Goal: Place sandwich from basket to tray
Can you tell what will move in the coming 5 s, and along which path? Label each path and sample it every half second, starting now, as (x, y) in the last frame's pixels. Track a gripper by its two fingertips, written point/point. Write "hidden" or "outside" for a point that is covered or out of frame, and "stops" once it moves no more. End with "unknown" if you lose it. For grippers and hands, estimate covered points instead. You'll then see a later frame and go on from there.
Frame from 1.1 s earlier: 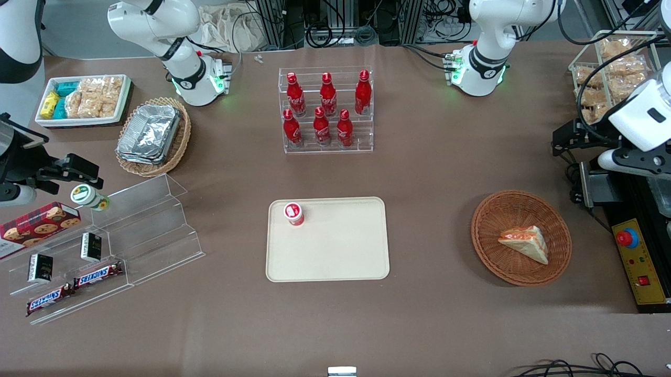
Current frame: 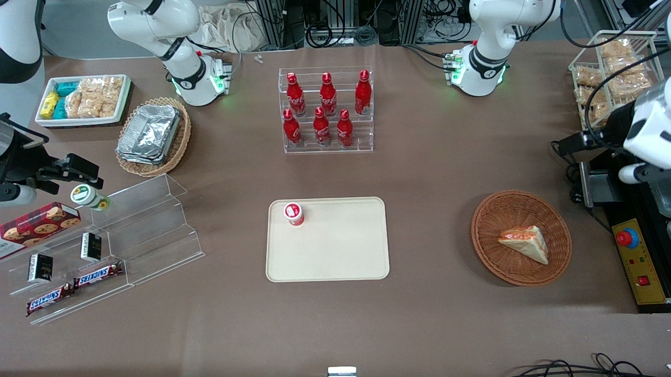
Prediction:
triangular sandwich: (527, 243) (527, 243) (527, 243) (527, 243) (527, 243) (540, 227) (539, 201) (478, 201) (404, 218) (375, 236) (371, 241)
gripper: (560, 155)/(601, 146) (577, 198)/(605, 175) (554, 236)/(568, 208) (538, 250)/(548, 223) (528, 253)/(537, 228) (537, 237)/(541, 228) (561, 193)/(567, 190) (470, 185)/(477, 184) (400, 201)/(407, 201) (373, 227)/(378, 227) (366, 236)/(383, 237)

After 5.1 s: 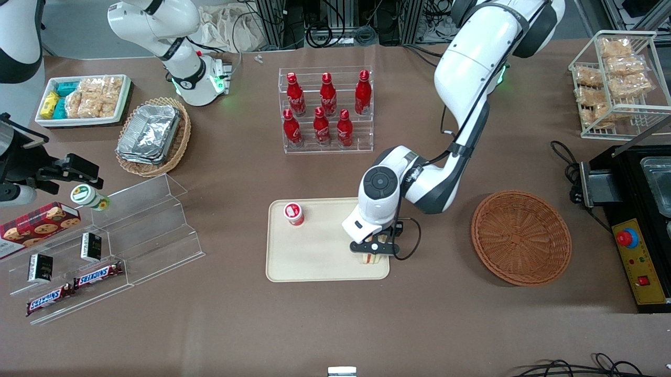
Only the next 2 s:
gripper: (365, 237)/(385, 238) (377, 241)/(411, 240) (451, 217)/(492, 218) (551, 181)/(595, 181) (590, 142)/(637, 140)

